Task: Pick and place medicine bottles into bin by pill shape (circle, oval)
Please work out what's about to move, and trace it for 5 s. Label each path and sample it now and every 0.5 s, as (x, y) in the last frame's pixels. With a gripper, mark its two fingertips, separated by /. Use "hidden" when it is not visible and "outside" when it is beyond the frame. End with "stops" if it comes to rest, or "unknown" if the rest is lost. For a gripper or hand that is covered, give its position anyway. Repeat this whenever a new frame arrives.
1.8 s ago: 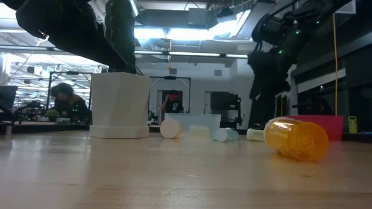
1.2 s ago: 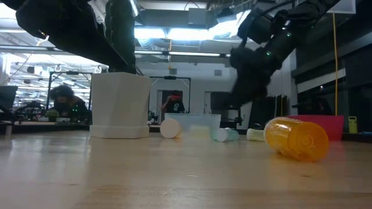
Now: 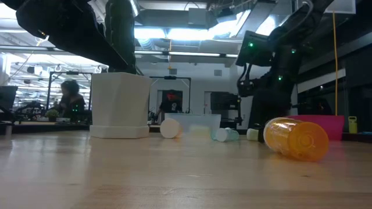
small yellow bottle: (257, 135) (256, 135) (233, 117) (211, 99) (199, 100) (197, 109) (187, 124) (183, 131) stops
robot's right gripper: (260, 143)/(262, 142) (255, 142)/(257, 141) (209, 98)/(211, 98) (194, 80)/(197, 81) (192, 99)/(195, 100) (191, 108)/(196, 109) (185, 99)/(191, 102) (177, 80)/(176, 89) (169, 102)/(174, 104) (167, 107)/(173, 108) (169, 112)/(175, 113)

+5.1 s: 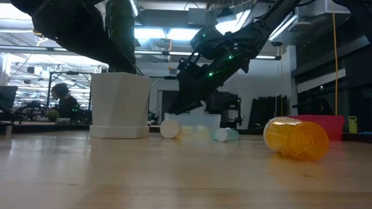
orange bottle with white cap: (171, 128) (171, 128) (181, 129) (217, 130) (222, 130) (220, 130) (219, 130) (216, 130) (214, 130) (211, 130) (219, 121)
small teal bottle: (227, 135) (227, 135) (227, 135) (248, 136) (252, 136) stops
small green bottle: (219, 134) (219, 134) (219, 134) (242, 135) (246, 135) stops
robot's right gripper: (170, 112)/(175, 113) (166, 118)/(171, 119) (172, 124)/(178, 125) (190, 127)/(195, 127) (228, 100)/(223, 99) (230, 124)/(219, 119) (229, 132)/(216, 128) (228, 137)/(215, 133) (227, 137)/(215, 135) (224, 142)/(215, 139) (214, 139)/(212, 133)

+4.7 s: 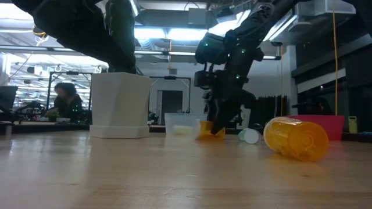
orange bottle with white cap: (209, 129) (226, 115) (252, 104) (289, 97) (298, 99) hidden hidden hidden hidden hidden hidden
orange bottle with white cap: (296, 139) (296, 139) (296, 139) (296, 139) (296, 139) (296, 139) (296, 139) (296, 139) (296, 139) (296, 139) (289, 138)
robot's right gripper: (218, 141)/(213, 138) (219, 132)/(219, 125) (256, 101)/(257, 93) (295, 96)/(300, 89) (297, 103)/(304, 96) (296, 104)/(305, 96) (254, 91)/(260, 100) (260, 86)/(262, 100) (292, 75)/(291, 98) (366, 54)/(344, 105) (337, 117)/(319, 141)

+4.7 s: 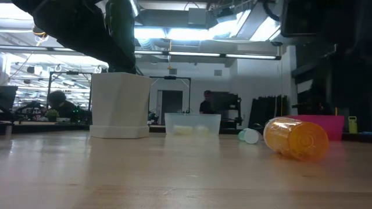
orange bottle with white cap: (296, 139) (284, 137) (271, 135) (261, 134) stops
robot's right gripper: (370, 44)/(337, 106) (305, 124)/(297, 139) (298, 148)/(299, 149) (277, 102)/(272, 115) (260, 102)/(262, 101) (257, 109)/(260, 106) (251, 107)/(255, 105) (248, 105)/(252, 103) stops

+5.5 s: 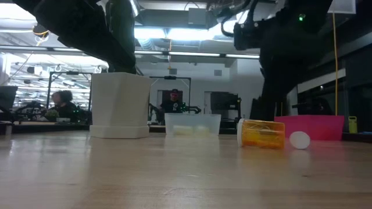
orange bottle with white cap: (261, 134) (261, 134) (262, 129) (266, 106) (286, 77) (293, 75) (290, 88) (289, 108) (289, 121) stops
robot's right gripper: (261, 115)/(262, 111) (262, 144)/(262, 132) (264, 145)/(264, 138) (267, 112)/(269, 106) (288, 82)/(293, 74) (293, 81)/(299, 74) (288, 96)/(295, 92) (288, 99)/(298, 95) (288, 100)/(301, 96) (263, 113)/(272, 114) (251, 119)/(252, 122)

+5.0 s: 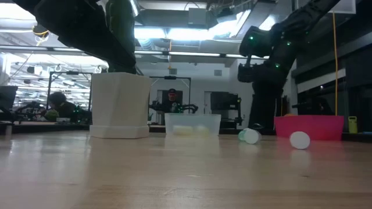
small green bottle: (245, 135) (245, 135) (246, 135) (247, 135) (218, 110) (212, 91) (208, 102) (205, 119) (202, 129) stops
robot's right gripper: (251, 119)/(252, 122) (243, 113)/(233, 111) (253, 140)/(241, 134) (251, 142)/(245, 138) (211, 110)/(211, 108) (202, 82)/(205, 82) (200, 97)/(204, 97) (196, 90)/(202, 91) (245, 88)/(247, 93) (272, 119)/(269, 122) (259, 119)/(256, 120)

